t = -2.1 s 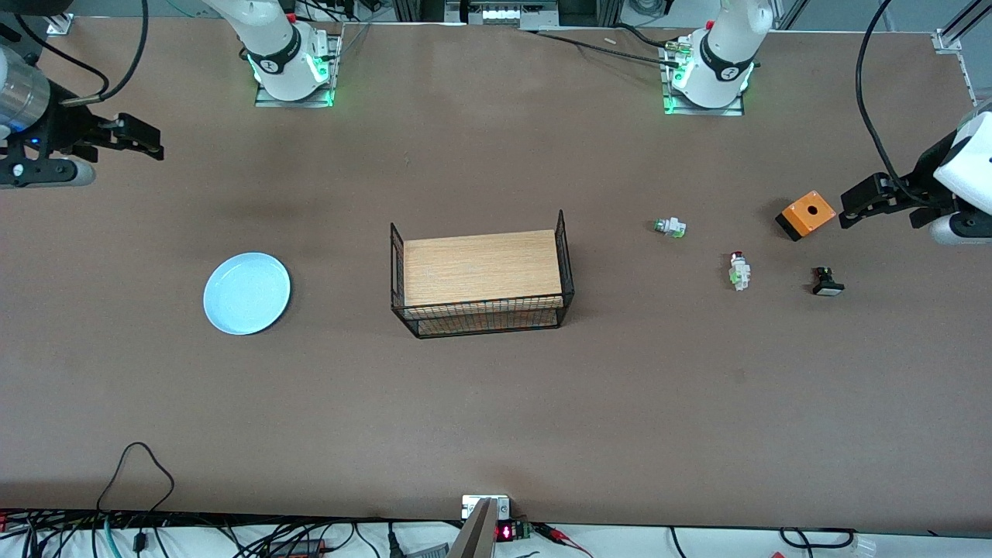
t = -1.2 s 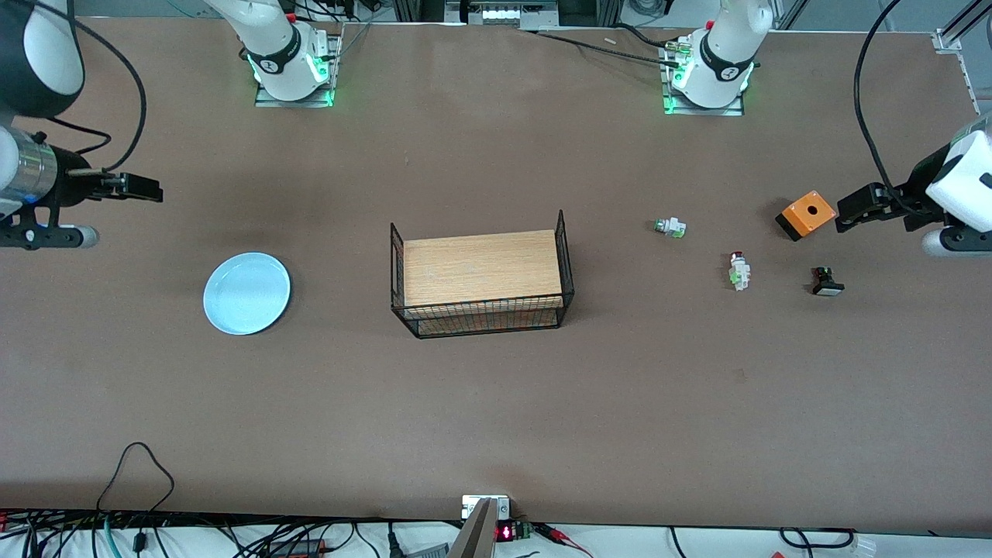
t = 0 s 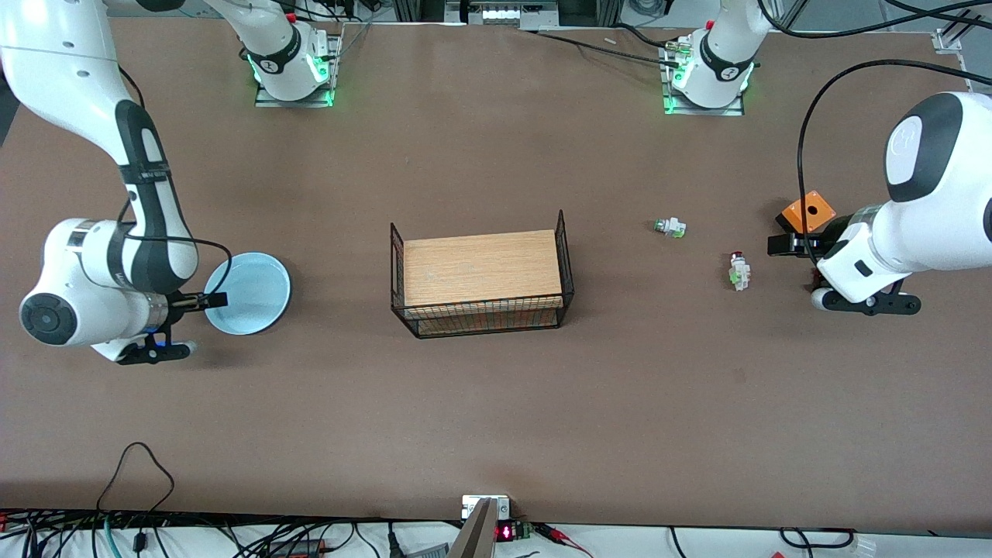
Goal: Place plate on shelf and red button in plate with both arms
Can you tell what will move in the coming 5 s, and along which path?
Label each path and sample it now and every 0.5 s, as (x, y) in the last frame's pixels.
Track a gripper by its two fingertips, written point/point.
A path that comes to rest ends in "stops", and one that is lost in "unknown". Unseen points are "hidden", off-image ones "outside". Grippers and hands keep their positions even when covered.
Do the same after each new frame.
light blue plate: (246, 293) (246, 293) (246, 293) (248, 291) (250, 288) (242, 274) (221, 240) (257, 194) (325, 177) (397, 182) (460, 203)
red button with white body: (739, 271) (739, 271) (739, 271) (739, 271) (739, 271) (739, 272) (739, 273) (769, 273) (824, 252) (829, 255) (831, 257)
robot's left gripper: (772, 250)/(825, 253) (771, 248)/(824, 250) (747, 261)/(795, 264) (738, 262)/(779, 262) (726, 263)/(765, 264) (715, 266)/(753, 267) (725, 270)/(740, 270) (758, 265)/(774, 266) (811, 238)/(831, 239) stops
robot's right gripper: (176, 302)/(220, 298) (190, 312)/(230, 308) (197, 318)/(234, 313) (210, 310)/(221, 308) (211, 294)/(213, 294) (196, 279)/(197, 278) (169, 239)/(171, 239) (204, 185)/(205, 186) (267, 160)/(268, 160) (348, 159)/(350, 159) (413, 178)/(414, 178)

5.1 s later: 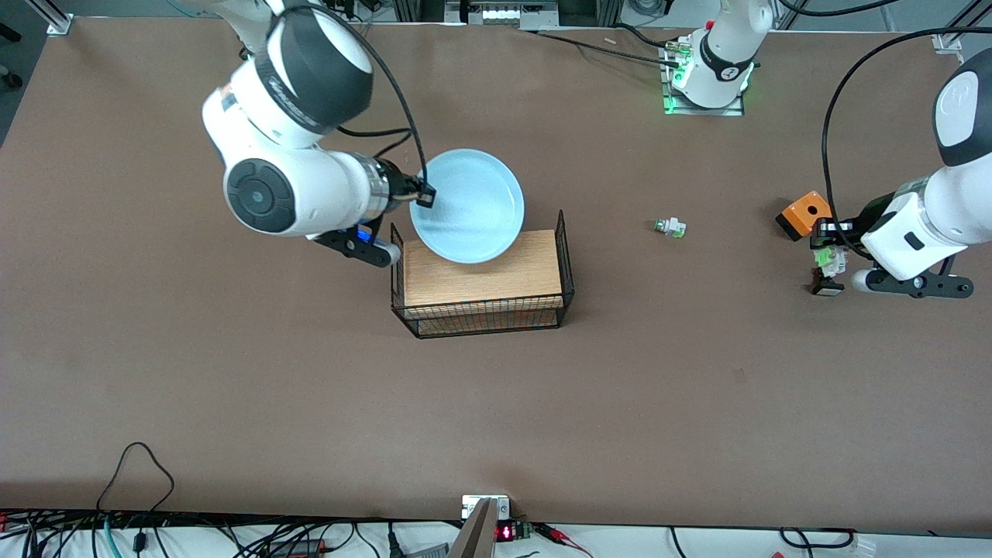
light blue plate: (467, 206) (474, 248) (485, 259) stops
red button with white body: (831, 257) (831, 257) (831, 257) (831, 257) (829, 257) (812, 254) (760, 239) (711, 219) hidden hidden hidden
robot's left gripper: (813, 244)/(833, 246) (812, 244)/(833, 246) (812, 244)/(833, 246) (812, 244)/(833, 246) (812, 244)/(833, 246) (800, 243)/(820, 246) (750, 229)/(771, 235) (669, 199)/(689, 204) (577, 210)/(596, 215) (524, 229)/(542, 233) (496, 253)/(513, 256)
robot's right gripper: (417, 183)/(419, 184) (430, 226)/(431, 226) (442, 238)/(443, 238) (445, 244)/(447, 245) (429, 246)/(454, 256) (429, 248)/(469, 269) (330, 225)/(375, 240) (206, 210)/(264, 209) (130, 196)/(192, 197) (135, 206)/(196, 206) (132, 190)/(190, 191)

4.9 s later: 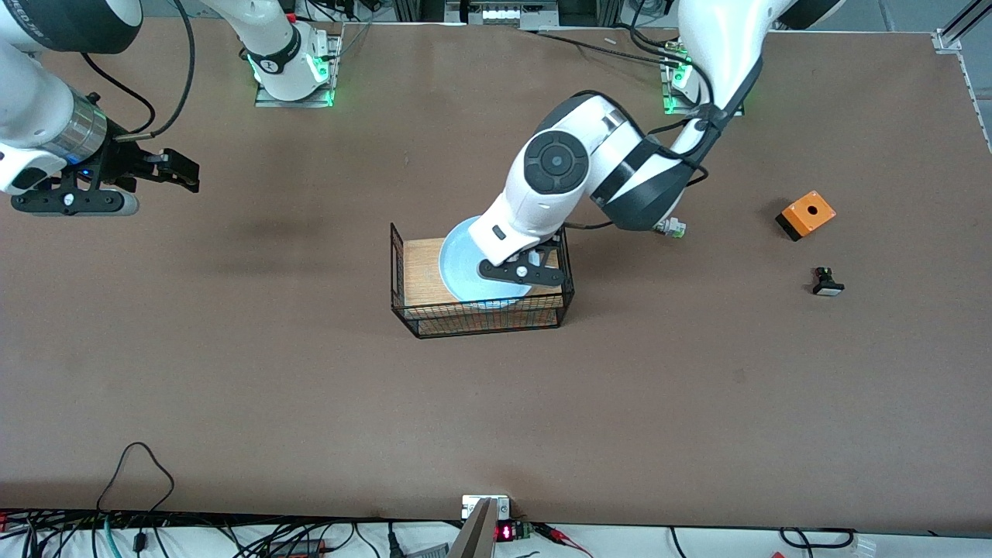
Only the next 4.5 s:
robot's left gripper: (500, 249)/(518, 251) (490, 261)/(507, 263) (475, 261)/(503, 265) (481, 266)/(534, 273) (611, 262)/(671, 256) (797, 287)/(859, 278) (852, 267)/(918, 266) (843, 252)/(904, 252) (847, 240)/(908, 241) (846, 236)/(908, 236)
robot's right gripper: (135, 187)/(193, 188) (127, 188)/(183, 190) (126, 180)/(181, 183) (107, 161)/(164, 165) (100, 154)/(156, 159) (98, 153)/(157, 158) (102, 151)/(162, 159) stops

